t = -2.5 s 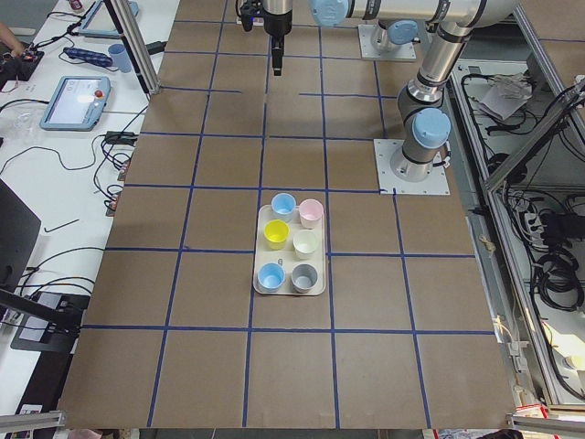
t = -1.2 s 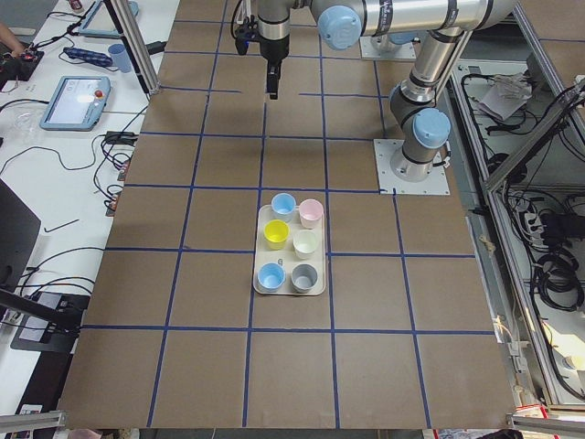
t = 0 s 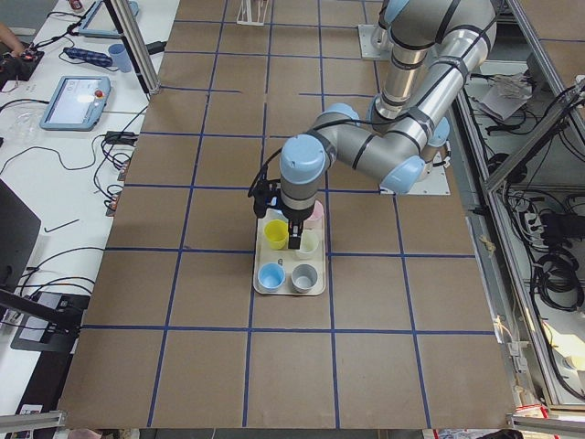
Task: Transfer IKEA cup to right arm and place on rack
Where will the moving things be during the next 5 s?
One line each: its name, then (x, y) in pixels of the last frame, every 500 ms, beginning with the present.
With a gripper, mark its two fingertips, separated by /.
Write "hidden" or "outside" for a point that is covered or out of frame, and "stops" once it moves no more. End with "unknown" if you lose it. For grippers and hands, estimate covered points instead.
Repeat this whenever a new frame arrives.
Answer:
grey cup: (304, 277) hidden hidden hidden hidden hidden hidden hidden hidden hidden (270, 122)
robot's left gripper: (295, 251)/(297, 220) (294, 291)/(297, 260) (294, 303)/(297, 273) (297, 306)/(300, 277) (302, 305)/(305, 282) (305, 297)/(306, 283) (306, 290)/(306, 288) (305, 289)/(305, 288) (305, 280)/(305, 279) (295, 224)/(295, 223) (266, 138)/(267, 138)

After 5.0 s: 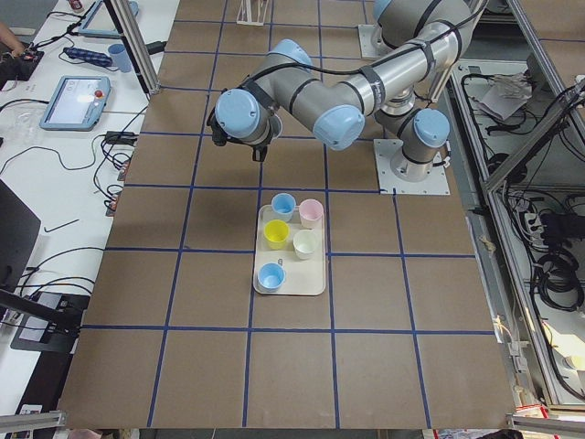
grey cup: (271, 126) (266, 72) (262, 21) hidden hidden hidden hidden hidden hidden hidden hidden
robot's left gripper: (268, 144)/(268, 144) (261, 80)/(261, 80) (265, 33)/(265, 33) outside outside outside outside outside outside outside outside

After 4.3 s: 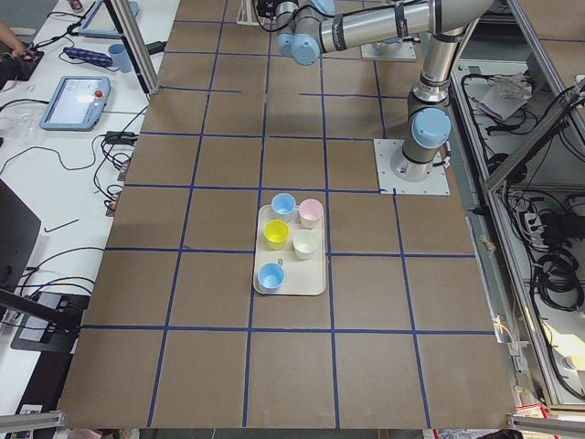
robot's left gripper: outside outside outside outside (272, 23)/outside (277, 63)/(277, 34) (279, 96)/(279, 71) (278, 89)/(281, 71) (273, 67)/(277, 50) stops

